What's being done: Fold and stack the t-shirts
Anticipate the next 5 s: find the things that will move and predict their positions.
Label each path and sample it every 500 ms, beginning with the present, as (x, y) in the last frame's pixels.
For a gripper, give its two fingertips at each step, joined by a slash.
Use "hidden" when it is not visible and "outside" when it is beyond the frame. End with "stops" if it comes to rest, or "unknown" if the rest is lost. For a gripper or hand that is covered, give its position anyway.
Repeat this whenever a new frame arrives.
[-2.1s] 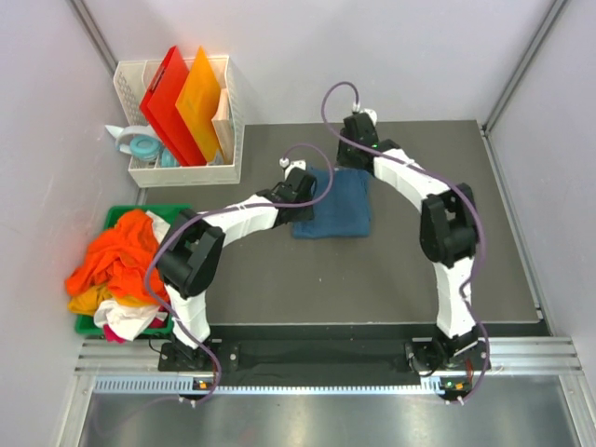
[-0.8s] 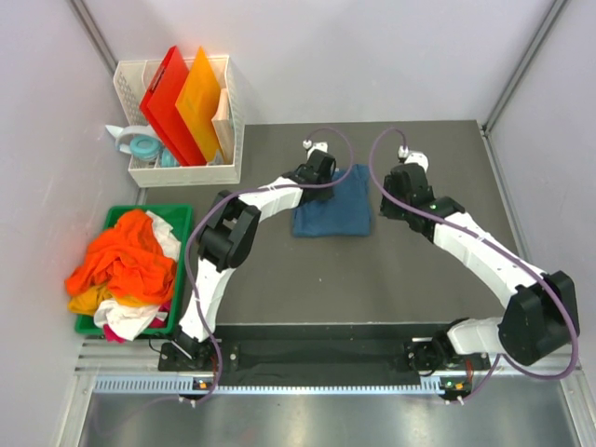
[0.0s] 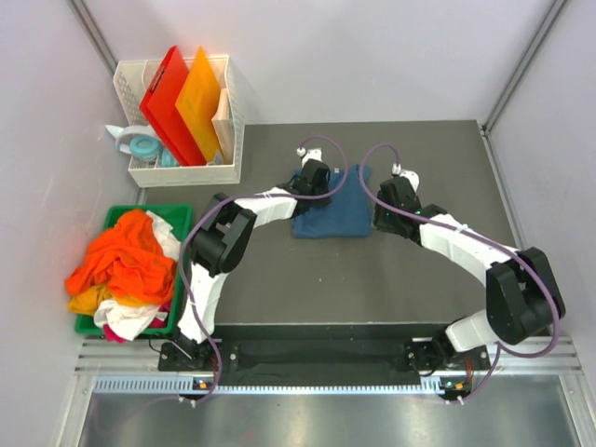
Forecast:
folded blue t-shirt: (331, 203) (328, 219) stops
robot's left gripper: (326, 200)/(327, 199) (321, 213)/(324, 213) (296, 193)/(319, 192) (200, 216)/(233, 208) (196, 225)/(227, 223) (185, 221)/(215, 213) (186, 220)/(216, 212) (194, 219)/(224, 215) (193, 217)/(223, 213) (193, 217)/(223, 213) (212, 182)/(242, 186)
robot's right gripper: (375, 222)/(389, 224) (377, 212)/(391, 214) (386, 197)/(401, 200) (394, 197)/(411, 199) (403, 205)/(421, 207) (401, 208)/(419, 209) (400, 207)/(418, 209) (400, 207)/(419, 209) (397, 204)/(415, 207) (390, 205)/(410, 209) (398, 199)/(419, 203)

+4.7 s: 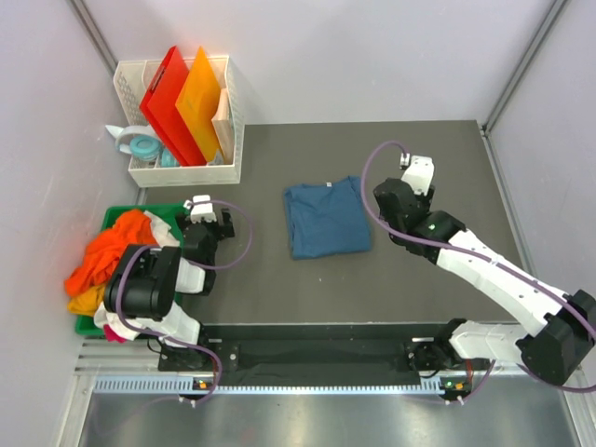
folded blue t-shirt: (328, 219) (328, 219) (328, 219) (328, 219) (328, 219) (328, 219) (328, 220) (327, 224) (351, 226) (380, 226) (426, 219)
robot's left gripper: (196, 216)/(226, 213) (233, 165)/(263, 174) (266, 211)/(291, 227) (271, 216)/(295, 233) (270, 215)/(294, 231) (267, 215)/(291, 232) (264, 217)/(289, 234) (266, 215)/(291, 230) (275, 211)/(300, 223) (252, 201)/(280, 212) (236, 203)/(265, 212)
robot's right gripper: (393, 202)/(413, 206) (391, 201)/(411, 204) (365, 212)/(384, 214) (348, 202)/(369, 205) (347, 206)/(367, 210) (340, 205)/(358, 209) (351, 211)/(351, 211) (355, 219)/(355, 219) (358, 222)/(358, 223) (411, 213)/(412, 213) (456, 206)/(457, 206)

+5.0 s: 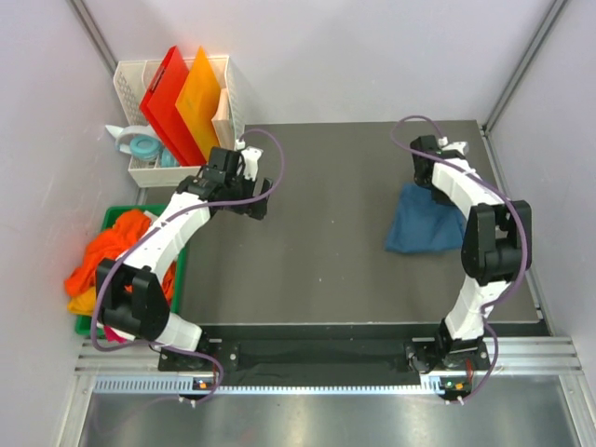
folded blue t-shirt: (429, 218) (436, 221) (429, 218) (438, 217) (448, 214) (455, 214) (457, 214) stops
robot's left gripper: (237, 203)/(266, 212) (237, 204)/(266, 214) (238, 210)/(267, 220) (238, 213)/(266, 222) (238, 213)/(266, 223) (239, 214)/(267, 224) (240, 215)/(268, 225) stops
robot's right gripper: (462, 205)/(462, 205) (464, 211)/(465, 211) (442, 203)/(443, 203) (466, 209)/(466, 209) (478, 206)/(479, 206) (473, 202)/(487, 204) (451, 177)/(459, 179) (400, 214)/(400, 214) (406, 228)/(407, 228) (416, 244)/(417, 245) (411, 246)/(411, 246)

